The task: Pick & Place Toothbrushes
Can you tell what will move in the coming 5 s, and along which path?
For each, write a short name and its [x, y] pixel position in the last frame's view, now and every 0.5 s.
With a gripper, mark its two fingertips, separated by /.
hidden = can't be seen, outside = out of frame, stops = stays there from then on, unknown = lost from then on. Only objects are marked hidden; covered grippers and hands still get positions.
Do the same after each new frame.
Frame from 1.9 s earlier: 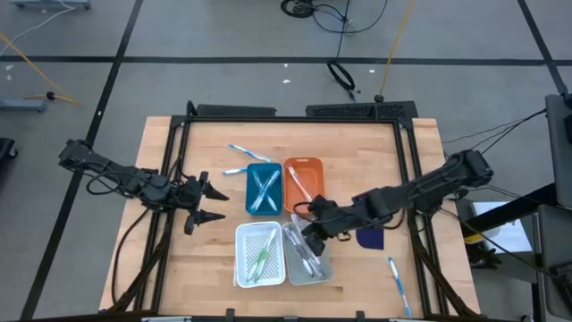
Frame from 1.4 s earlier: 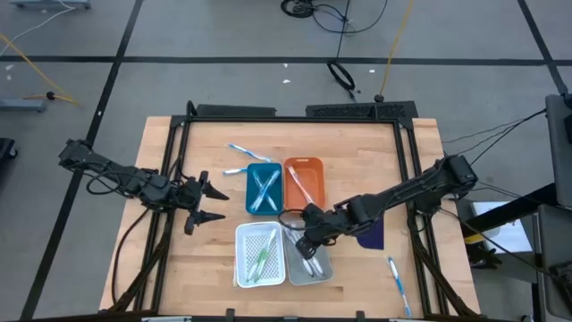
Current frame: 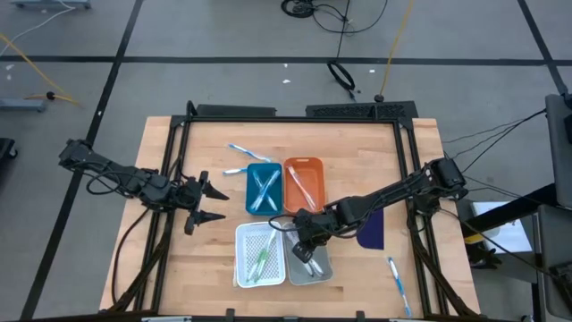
robot's left gripper: [229, 200]/[225, 217] [229, 200]/[225, 217] [229, 200]/[225, 217] [229, 200]/[225, 217] [229, 200]/[225, 217] [230, 194]/[227, 212] [231, 188]/[229, 205] [241, 169]/[245, 184] [234, 140]/[242, 151] [232, 126]/[241, 135] [236, 134]/[239, 146]
robot's right gripper: [300, 246]/[300, 246] [300, 248]/[303, 245] [302, 249]/[304, 246] [310, 240]/[310, 240] [314, 219]/[314, 219] [331, 208]/[331, 208] [349, 194]/[349, 194] [366, 187]/[366, 187] [368, 189]/[368, 189] [374, 188]/[374, 188] [374, 188]/[374, 188]

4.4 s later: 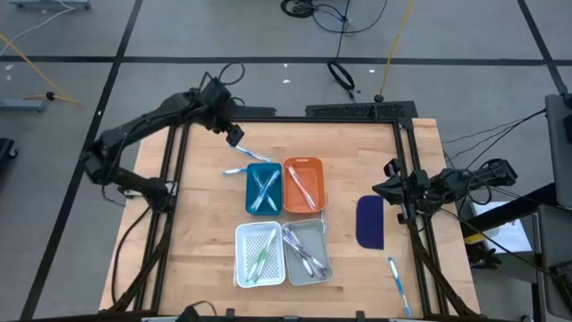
blue and white toothbrush: [250, 153] [250, 153] [250, 153] [250, 153] [250, 153] [250, 153] [250, 154] [250, 144] [253, 128] [264, 110] [275, 113]
robot's left gripper: [233, 126]/[242, 135] [234, 132]/[239, 143] [238, 134]/[238, 152] [239, 140]/[237, 157] [240, 144]/[238, 157] [240, 145]/[237, 157] [239, 149]/[237, 155] [236, 150]/[236, 151] [233, 136]/[233, 136] [253, 109]/[253, 109] [272, 132]/[272, 132]

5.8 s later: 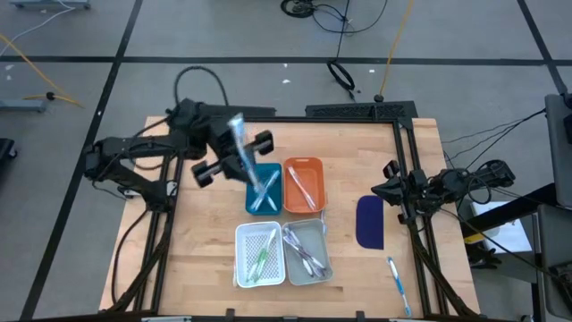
blue and white toothbrush: [247, 155] [277, 185] [276, 206] [265, 171] [265, 182] [265, 187] stops
robot's left gripper: [256, 182]/[255, 182] [268, 204]/[268, 204] [267, 220]/[267, 220] [260, 186]/[260, 187] [261, 191]/[261, 191] [257, 193]/[257, 194] [254, 198]/[254, 198] [255, 198]/[256, 198] [254, 198]/[256, 199] [254, 197]/[256, 199] [252, 193]/[259, 197]

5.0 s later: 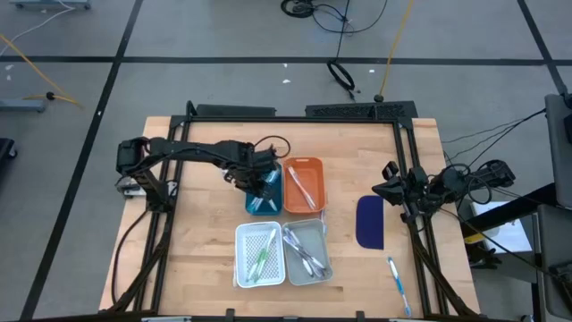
blue and white toothbrush: [245, 169] [245, 169] [245, 169] [245, 169] [245, 169] [245, 169] [245, 169] [245, 168] [245, 165] [240, 163] [228, 157]
robot's left gripper: [252, 193]/[259, 197] [240, 171]/[246, 175] [226, 159]/[228, 160] [223, 158]/[228, 163] [227, 164]/[233, 175] [230, 164]/[235, 175] [233, 166]/[238, 177] [234, 171]/[236, 176] [233, 171]/[234, 173] [231, 170]/[232, 171] [216, 158]/[217, 159]

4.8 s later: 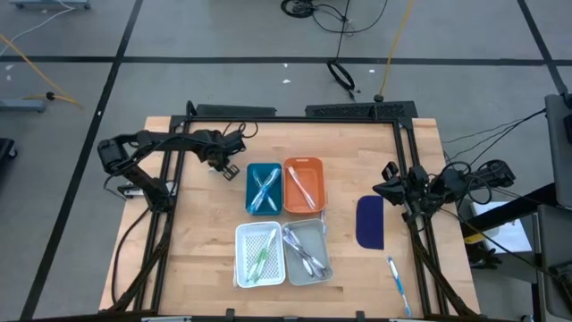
blue and white toothbrush: [228, 157] hidden [250, 142] [247, 142] [250, 144] [258, 147] [260, 157] [260, 170] [265, 184] stops
robot's left gripper: [220, 163]/[221, 164] [221, 152]/[221, 152] [245, 154]/[245, 154] [255, 154]/[254, 155] [237, 164]/[236, 164] [243, 165]/[242, 166] [260, 172]/[260, 173] [258, 182]/[258, 182] [260, 191]/[260, 192] [257, 192]/[258, 192] [256, 193]/[256, 194]

